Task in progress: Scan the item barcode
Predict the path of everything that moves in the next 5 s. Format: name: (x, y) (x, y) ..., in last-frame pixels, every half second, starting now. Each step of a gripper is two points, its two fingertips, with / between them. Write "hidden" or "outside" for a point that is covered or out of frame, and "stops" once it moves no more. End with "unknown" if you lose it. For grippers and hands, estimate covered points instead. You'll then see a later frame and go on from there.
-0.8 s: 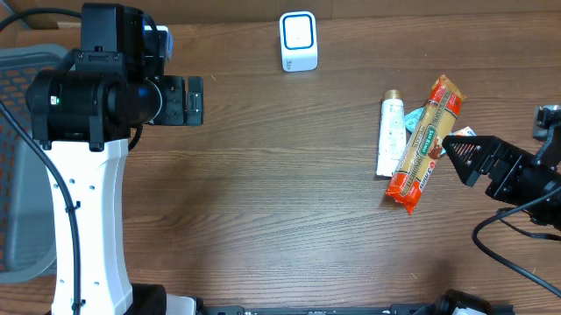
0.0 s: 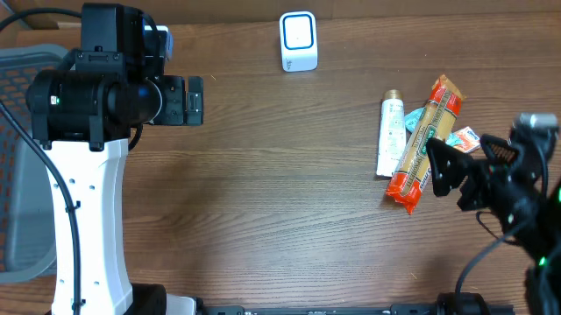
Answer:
robot's left gripper: (141, 100)/(198, 100) (140, 99)/(198, 100) (141, 99)/(198, 100) (140, 99)/(198, 100) (140, 99)/(198, 100) (140, 100)/(198, 101) (140, 94)/(198, 94) (147, 125)/(203, 124) (166, 163)/(215, 164) (174, 182)/(221, 186) (175, 185)/(221, 189)
robot's right gripper: (428, 141)/(477, 137) (446, 155)/(500, 156) (441, 165)/(490, 166) (426, 174)/(472, 176) stops

